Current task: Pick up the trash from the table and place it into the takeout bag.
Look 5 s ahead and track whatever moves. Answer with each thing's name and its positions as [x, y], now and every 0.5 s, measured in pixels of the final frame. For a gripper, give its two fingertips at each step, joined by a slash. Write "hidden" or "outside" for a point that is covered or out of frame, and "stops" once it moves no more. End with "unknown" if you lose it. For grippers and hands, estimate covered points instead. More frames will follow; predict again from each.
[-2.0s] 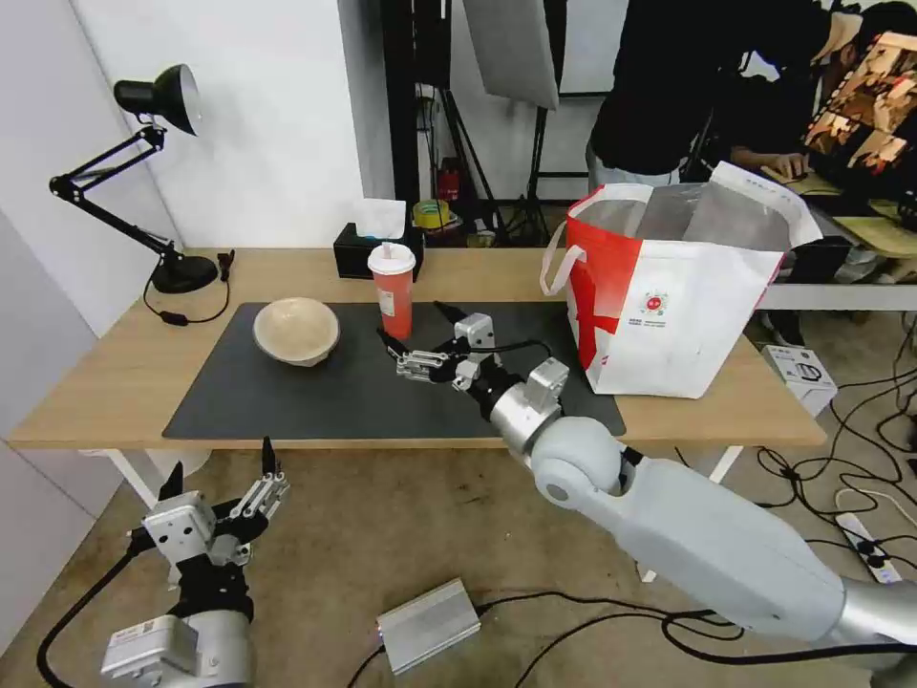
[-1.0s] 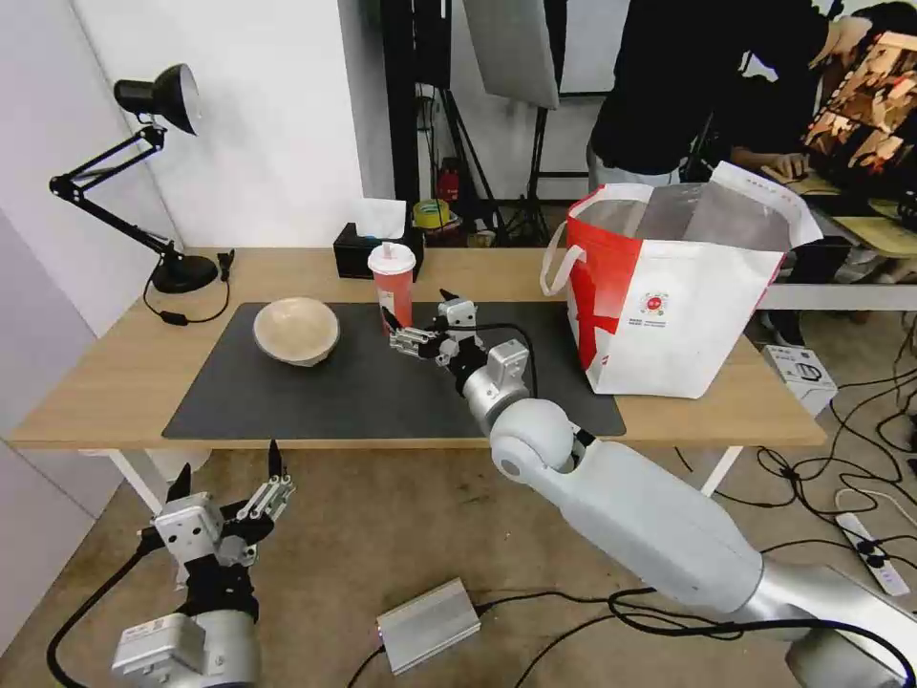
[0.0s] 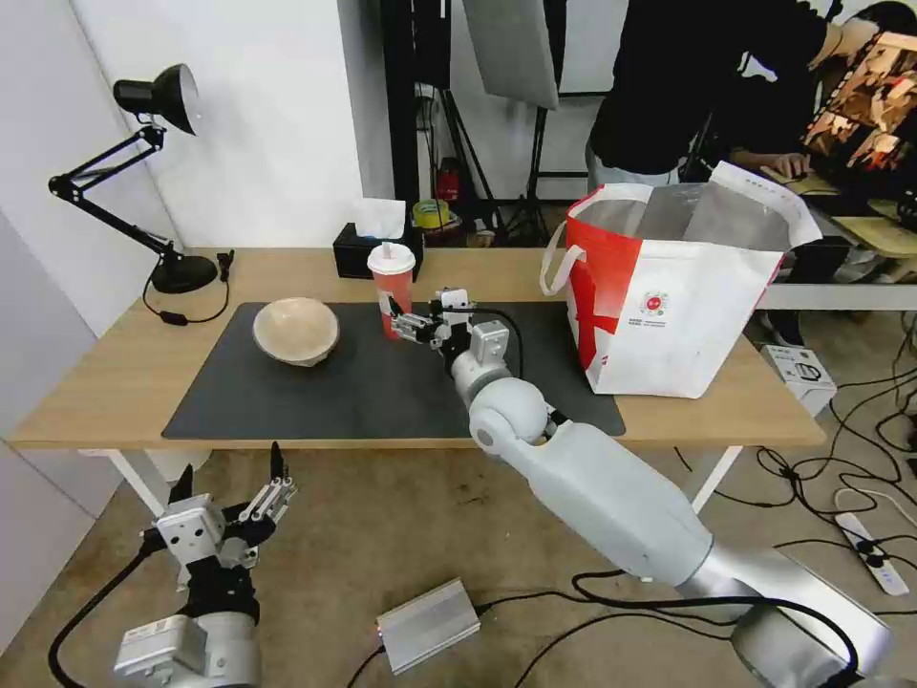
robot's left gripper: [188, 473]/[277, 446] [183, 472]/[273, 445] [186, 472]/[275, 446] [188, 475]/[277, 448] [181, 477]/[271, 450] [183, 478]/[274, 450] [184, 478]/[274, 451] [189, 478]/[279, 451] [197, 478]/[286, 452] [212, 477]/[298, 452] [227, 473]/[311, 451]
robot's right gripper: [446, 290]/[391, 299] [440, 284]/[386, 293] [430, 287]/[377, 296] [431, 289]/[378, 297] [427, 290]/[376, 297] [425, 285]/[374, 291] [421, 280]/[371, 286] [423, 287]/[375, 292] [417, 285]/[369, 292] [422, 289]/[376, 295] [413, 293]/[367, 302]

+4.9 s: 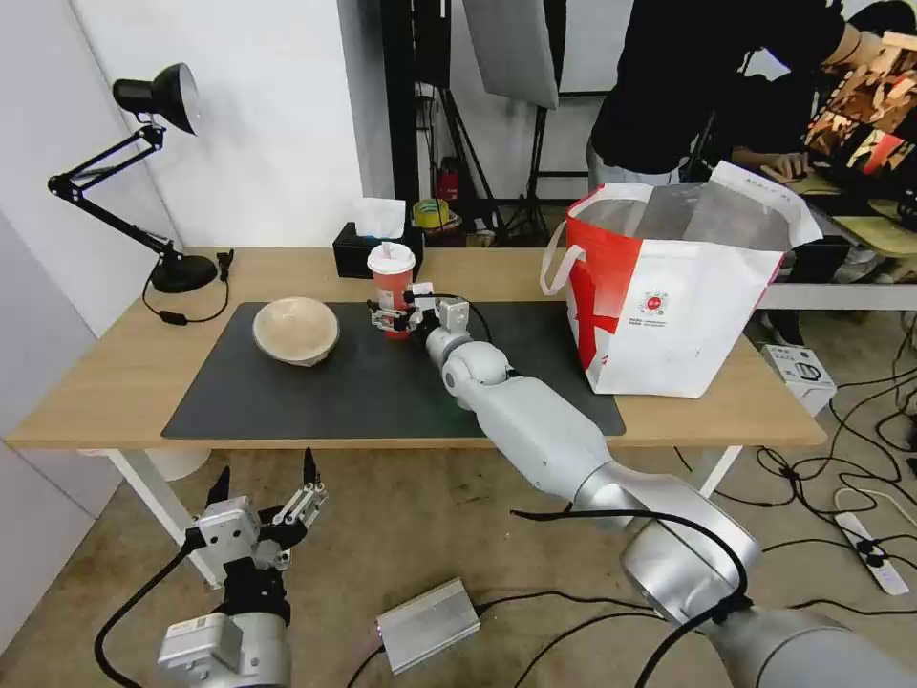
red cup with white lid: [394, 291] [394, 291] [394, 291] [394, 291] [395, 290] [398, 288] [396, 288] [392, 275] [400, 244] [420, 223] [442, 202]
robot's left gripper: [226, 474]/[310, 452] [237, 472]/[320, 452] [249, 472]/[331, 453] [258, 471]/[338, 454] [265, 470]/[345, 453] [270, 472]/[349, 455] [280, 473]/[358, 457] [271, 473]/[350, 456] [254, 473]/[335, 452] [233, 472]/[316, 449] [210, 474]/[298, 446]
robot's right gripper: [414, 294]/[369, 302] [413, 295]/[368, 305] [414, 297]/[371, 307] [422, 290]/[379, 300] [422, 285]/[379, 295] [409, 293]/[387, 299] [397, 298]/[394, 299] [389, 284]/[387, 284] [398, 249]/[397, 249] [417, 232]/[415, 232] [436, 212]/[435, 212]

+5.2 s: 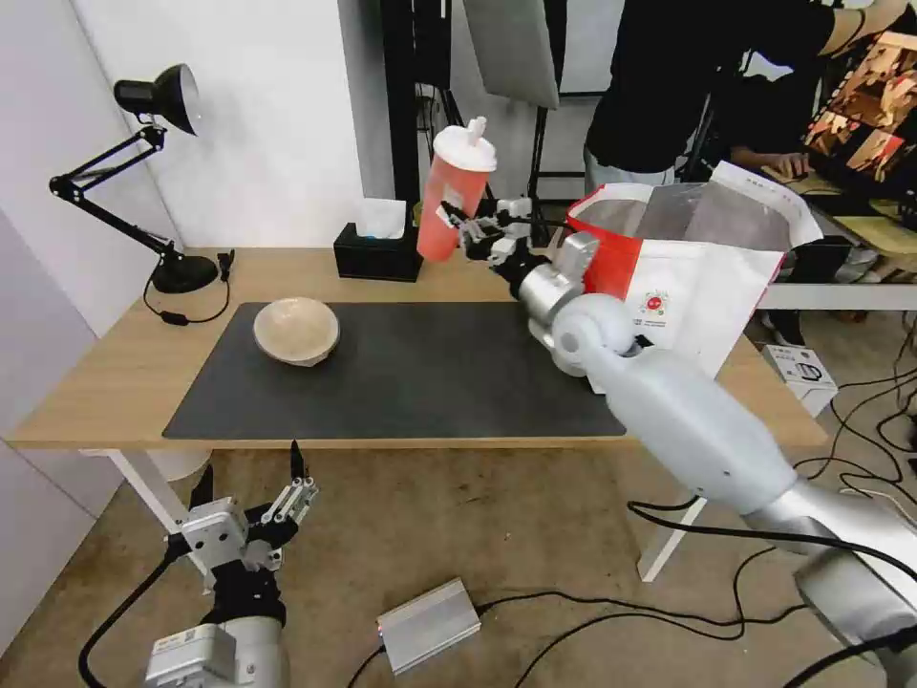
red cup with white lid: [454, 191] [494, 166] [542, 145] [596, 119] [659, 97] [698, 106] [708, 135] [695, 173] [673, 194] [657, 203] [648, 223]
robot's right gripper: [449, 202]/[448, 203] [486, 181]/[484, 182] [530, 162]/[529, 163] [570, 145]/[569, 145] [644, 122]/[643, 122] [680, 129]/[679, 129] [691, 154]/[689, 154] [683, 186]/[682, 186] [664, 204]/[663, 203] [649, 210]/[647, 210] [653, 215]/[633, 215]

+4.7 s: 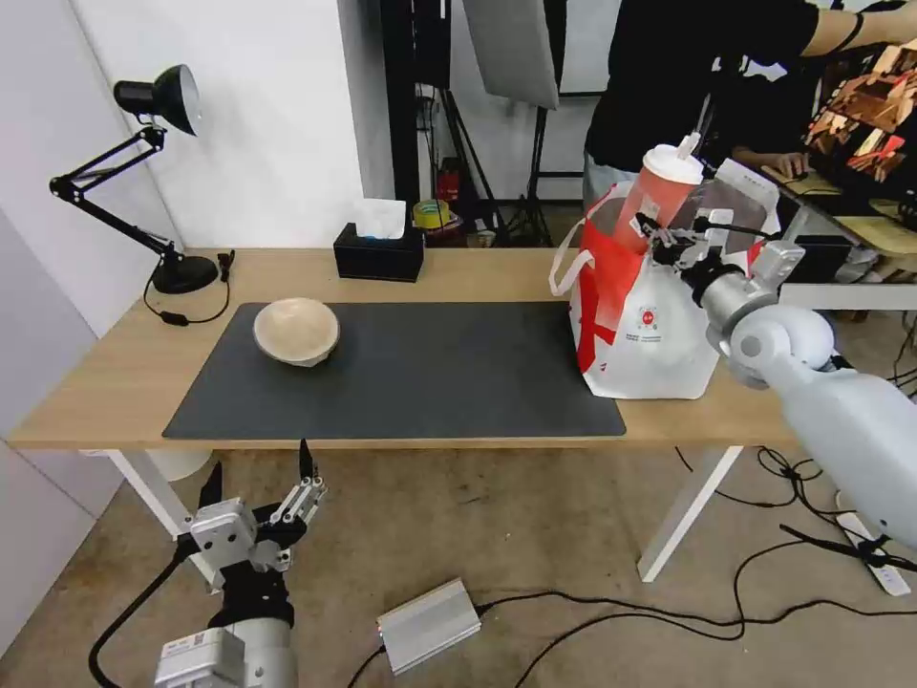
red cup with white lid: [652, 205] [646, 235] [648, 245] [662, 242] [680, 236] [704, 226] hidden hidden hidden hidden hidden
robot's left gripper: [218, 471]/[305, 444] [224, 471]/[310, 444] [207, 469]/[298, 442] [213, 471]/[304, 444] [212, 466]/[303, 440] [241, 465]/[329, 443] [247, 465]/[334, 444] [251, 467]/[337, 446] [249, 467]/[336, 446] [242, 466]/[330, 443] [230, 461]/[320, 437]
robot's right gripper: [643, 217]/[638, 217] [658, 216]/[626, 216] [670, 214]/[619, 216] [687, 214]/[632, 222] [711, 205]/[650, 216] [746, 211]/[680, 220] [747, 209]/[680, 219] [752, 206]/[684, 215] [761, 153]/[690, 157] [798, 119]/[718, 111] [774, 195]/[693, 186]

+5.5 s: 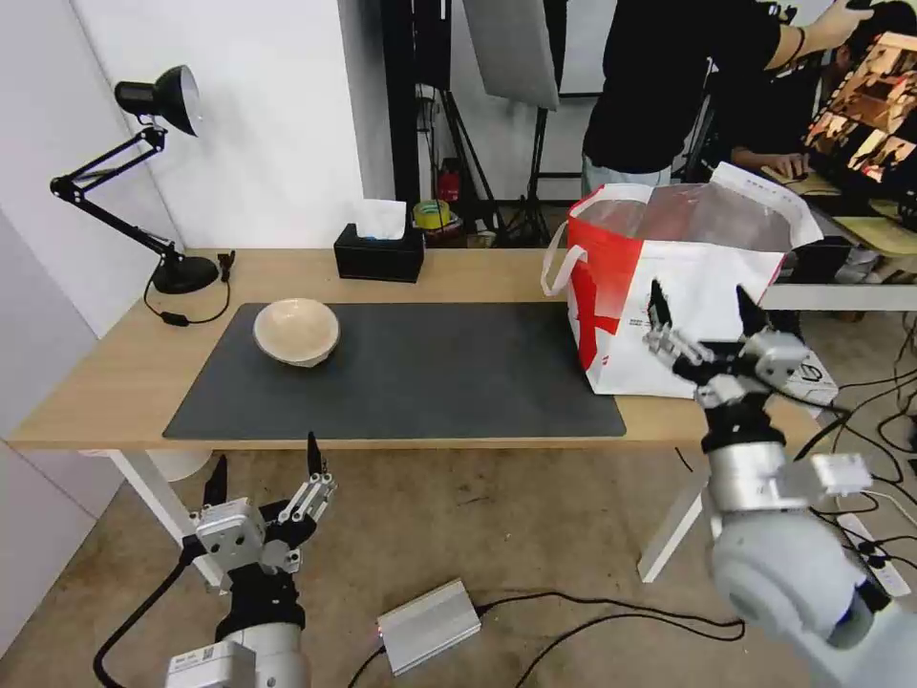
robot's left gripper: [222, 464]/[313, 437] [229, 466]/[319, 440] [226, 465]/[317, 440] [226, 466]/[317, 440] [224, 466]/[316, 441] [225, 467]/[317, 441] [224, 466]/[316, 440] [206, 467]/[294, 437] [203, 459]/[283, 423] [230, 437]/[277, 388] [249, 418]/[280, 364]
robot's right gripper: [737, 292]/[655, 287] [712, 342]/[630, 339] [682, 393]/[602, 394] [667, 419]/[587, 422] [660, 442]/[580, 446] [655, 452]/[575, 456] stops

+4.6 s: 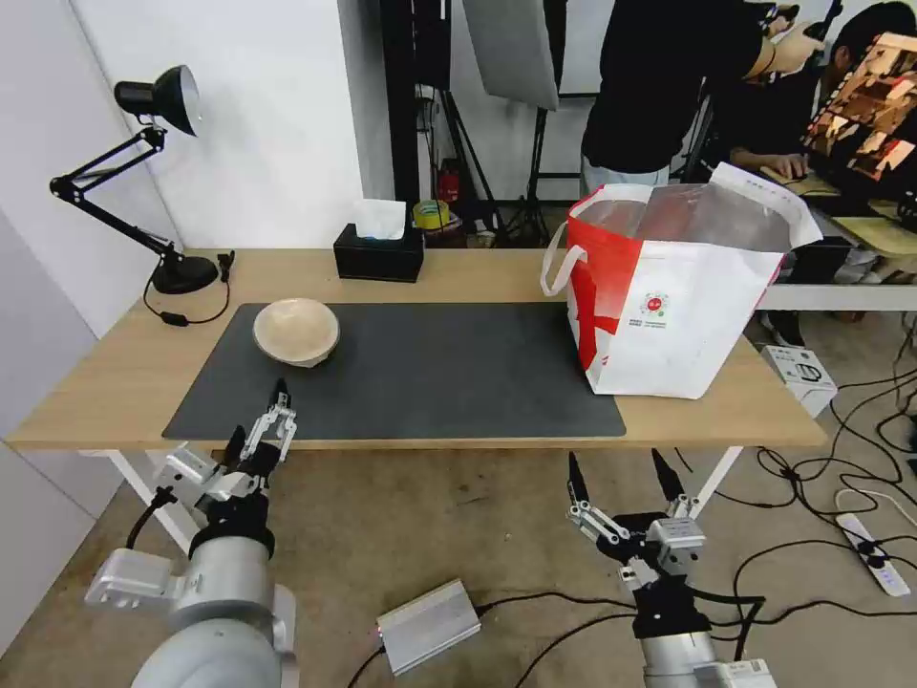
robot's left gripper: [241, 433]/[282, 382] [252, 415]/[281, 360] [241, 386]/[268, 328] [240, 385]/[268, 328] [253, 382]/[279, 325] [265, 375]/[290, 319] [261, 377]/[287, 323] [266, 373]/[292, 319] [279, 371]/[306, 318] [282, 362]/[307, 310] [282, 359]/[307, 307]

